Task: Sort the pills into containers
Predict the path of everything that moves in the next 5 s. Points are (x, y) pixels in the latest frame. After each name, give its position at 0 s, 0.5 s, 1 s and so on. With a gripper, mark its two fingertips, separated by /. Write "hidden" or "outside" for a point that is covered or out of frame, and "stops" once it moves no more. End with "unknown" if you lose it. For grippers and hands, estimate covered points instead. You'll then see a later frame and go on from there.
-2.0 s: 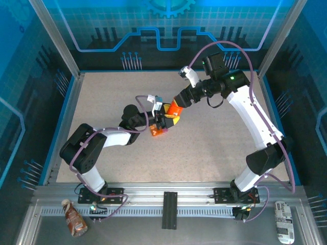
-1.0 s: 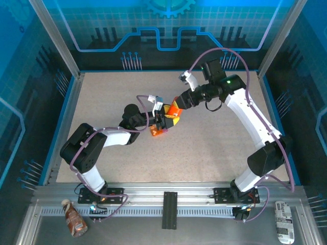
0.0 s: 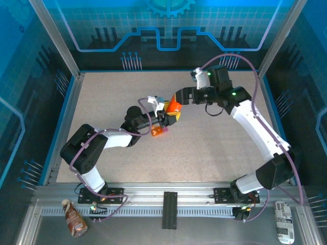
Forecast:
robot's left gripper: (175, 106)/(179, 113) (179, 109)/(181, 117) (179, 111)/(181, 118) (180, 111)/(181, 118) (179, 111)/(181, 118) (175, 106)/(180, 113) (177, 105)/(182, 113) stops
robot's right gripper: (176, 97)/(188, 96) (178, 97)/(188, 89) (178, 102)/(186, 95) (179, 104)/(184, 100) (178, 103)/(184, 101) (175, 97)/(182, 97) (184, 91)/(195, 91) (179, 96)/(190, 90) (179, 101)/(187, 97) (179, 100)/(184, 95) (179, 98)/(183, 93)

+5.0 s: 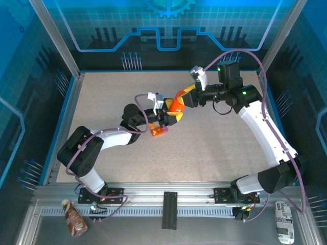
robot's right gripper: (179, 98)/(183, 93) (180, 99)/(183, 94) (178, 99)/(183, 96) (176, 97)/(182, 96) (174, 94)/(183, 94) (182, 87)/(193, 84) (180, 93)/(188, 86) (177, 95)/(184, 89) (177, 94)/(181, 91) (175, 96)/(180, 92) (171, 94)/(178, 93)

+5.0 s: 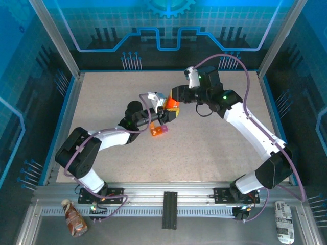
robot's right gripper: (171, 94)/(178, 93) (169, 95)/(180, 94) (180, 88)/(189, 84) (173, 96)/(181, 87) (173, 98)/(180, 91) (174, 97)/(179, 93) (170, 97)/(177, 96) (168, 93)/(181, 93) (181, 86)/(191, 80) (176, 98)/(184, 90) (174, 98)/(180, 93)

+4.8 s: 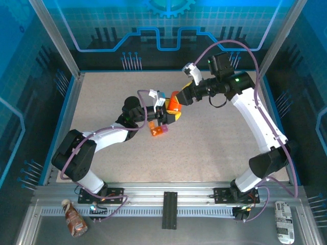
robot's right gripper: (175, 98)/(182, 91) (175, 98)/(179, 95) (169, 97)/(177, 96) (184, 85)/(194, 82) (176, 93)/(183, 85) (174, 98)/(180, 90) (173, 98)/(179, 91) (173, 99)/(177, 94) (172, 101)/(177, 98) (170, 97)/(180, 97) (181, 80)/(190, 77)

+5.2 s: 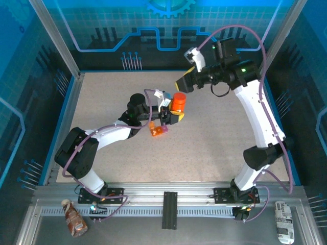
robot's right gripper: (175, 85)/(184, 77) (174, 99)/(181, 90) (176, 99)/(180, 95) (173, 98)/(180, 95) (179, 88)/(192, 86) (182, 85)/(192, 77) (175, 96)/(183, 87) (175, 97)/(182, 89) (174, 99)/(179, 93) (172, 98)/(180, 95) (171, 96)/(182, 92)

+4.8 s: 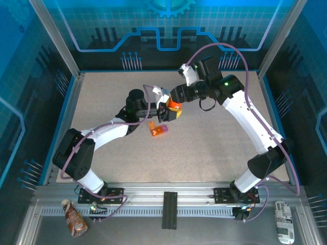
robot's right gripper: (172, 97)/(180, 94) (178, 95)/(189, 89) (179, 92)/(188, 82) (176, 97)/(184, 87) (176, 96)/(182, 89) (176, 97)/(182, 93) (173, 95)/(181, 93) (183, 84)/(194, 78) (176, 91)/(185, 81) (176, 95)/(184, 86) (174, 96)/(180, 89)

